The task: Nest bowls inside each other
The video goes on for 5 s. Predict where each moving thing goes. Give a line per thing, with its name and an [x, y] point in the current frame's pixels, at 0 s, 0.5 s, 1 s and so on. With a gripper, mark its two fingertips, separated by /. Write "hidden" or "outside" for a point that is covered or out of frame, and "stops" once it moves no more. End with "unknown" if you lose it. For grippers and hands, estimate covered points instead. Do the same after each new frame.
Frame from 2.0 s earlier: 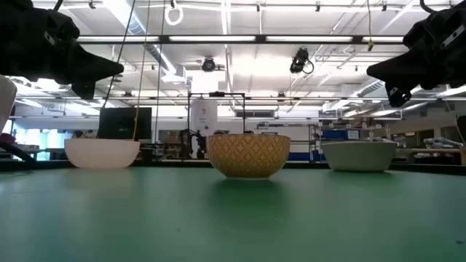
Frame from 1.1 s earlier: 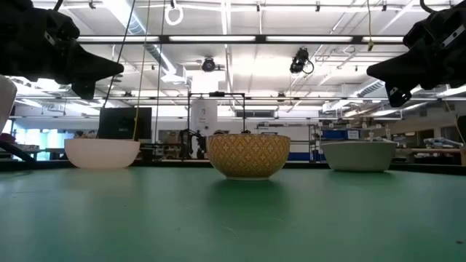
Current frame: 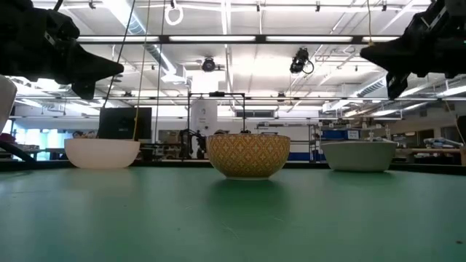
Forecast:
pale green bowl: [359, 156] [359, 156] [359, 156] [359, 156] [360, 155] [286, 108] [243, 121] [192, 83] [189, 77] [173, 49] [135, 33]
robot's left gripper: [119, 68]/[119, 68] [120, 63]/[120, 63] [122, 74]/[121, 71] [124, 83]/[123, 79] [124, 71]/[121, 67] [130, 85]/[129, 83] [129, 79]/[129, 77] [128, 50]/[123, 46] [131, 52]/[128, 49] [131, 50]/[134, 50] [137, 73]/[139, 71]
robot's right gripper: [361, 54]/[360, 55] [343, 79]/[344, 80] [315, 91]/[321, 94] [333, 151]/[342, 149] [338, 164]/[339, 164] [264, 106]/[264, 106] [224, 123]/[225, 123] [180, 77]/[180, 77] [181, 80]/[181, 80] [159, 18]/[159, 19] outside

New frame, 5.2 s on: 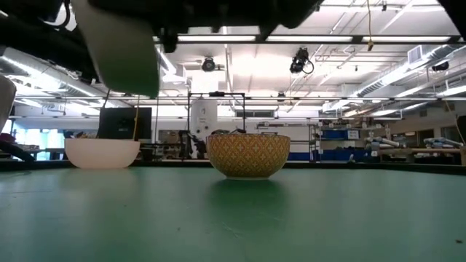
pale green bowl: [116, 35] [28, 31] hidden hidden hidden hidden hidden hidden hidden hidden hidden
white bowl: [102, 153] [102, 153] [102, 153] [102, 153] [102, 153] [102, 153] [102, 153] [102, 153] [102, 153] [107, 147] [111, 142]
robot's left gripper: [136, 83]/[138, 82] [133, 93]/[136, 92] [127, 104]/[129, 104] [132, 98]/[134, 97] [130, 102]/[132, 102] [131, 102]/[132, 101] [128, 105]/[129, 105] [113, 127]/[116, 127] [122, 110]/[125, 110] [112, 140]/[116, 142] [115, 149]/[115, 149]
robot's right gripper: [88, 1]/[89, 2] outside outside outside outside outside outside [80, 40]/[100, 46] [143, 81]/[156, 84] [161, 110]/[174, 115] [165, 114]/[177, 118]

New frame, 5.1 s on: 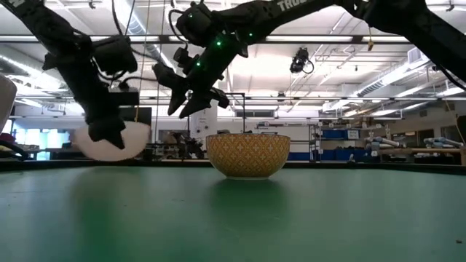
white bowl: [112, 140] [138, 128] [163, 116] [127, 87] [45, 49] [5, 52] [1, 62] [1, 60] [1, 60] [1, 63] [1, 66]
yellow patterned bowl: [248, 156] [248, 156] [248, 156] [248, 156] [248, 156] [248, 156] [248, 156] [248, 156] [248, 156] [235, 156] [174, 116]
robot's left gripper: [123, 146]/[123, 146] [135, 137]/[135, 137] [142, 120]/[141, 122] [126, 52]/[122, 51] [102, 15]/[100, 6] [103, 15]/[101, 7] [94, 56]/[93, 52] [76, 106]/[73, 100] [44, 70]/[20, 49] [7, 97]/outside [23, 48]/outside
robot's right gripper: [168, 114]/[178, 117] [165, 110]/[175, 114] [181, 117]/[182, 118] [194, 110]/[194, 110] [64, 24]/[65, 25] [22, 48]/[34, 59] [63, 50]/[90, 70] [214, 118]/[226, 114] [254, 136]/[263, 127] [240, 154]/[246, 151] [202, 116]/[202, 116]

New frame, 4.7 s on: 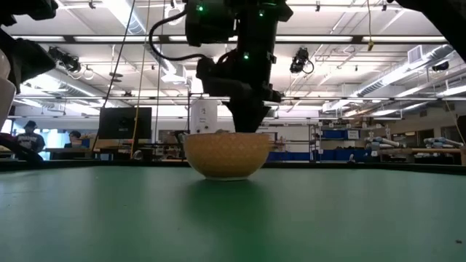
yellow patterned bowl: [226, 156] [138, 89] [50, 9] [31, 1] hidden hidden hidden hidden hidden hidden hidden
robot's left gripper: [5, 93]/outside [37, 34]/[13, 17] outside outside outside [86, 0]/outside [85, 40]/[79, 34] [93, 65]/[85, 59] [104, 70]/[98, 64] [101, 71]/[93, 66] [100, 65]/[93, 58]
robot's right gripper: [242, 152]/[243, 151] [166, 79]/[166, 79] [81, 1]/[81, 2] outside [21, 15]/[32, 26] [85, 35]/[110, 56] [215, 58]/[235, 66] [442, 144]/[454, 137] outside outside outside

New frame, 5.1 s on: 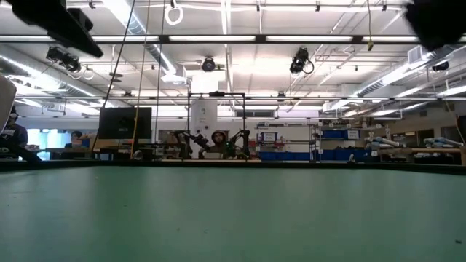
translucent teal bowl: hidden [159, 62] [56, 51] hidden hidden hidden hidden hidden hidden hidden hidden
robot's left gripper: [100, 56]/[93, 49] [103, 10]/outside [101, 19]/[94, 11] [100, 20]/[94, 12] [95, 29]/[88, 21] [89, 32]/[82, 22] [129, 21]/[119, 9] [112, 23]/[106, 14] [110, 43]/[103, 36] [115, 62]/[109, 55] [112, 51]/[102, 44]
robot's right gripper: outside [178, 58]/[179, 59] outside outside outside/[10, 42] [149, 45]/[168, 53] [249, 12]/[256, 27] [322, 30]/[322, 30] [345, 51]/[345, 51] [359, 49]/[359, 49] [369, 54]/[369, 54]

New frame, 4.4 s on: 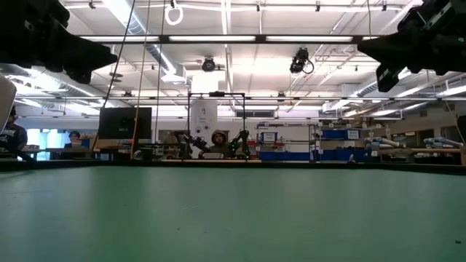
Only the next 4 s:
robot's left gripper: [114, 57]/[107, 50] [111, 55]/[102, 48] [115, 44]/[105, 36] [120, 73]/[114, 67] [120, 73]/[119, 72] stops
robot's right gripper: [357, 46]/[357, 46] [369, 51]/[369, 51] [370, 51]/[370, 51] [368, 67]/[368, 68] stops

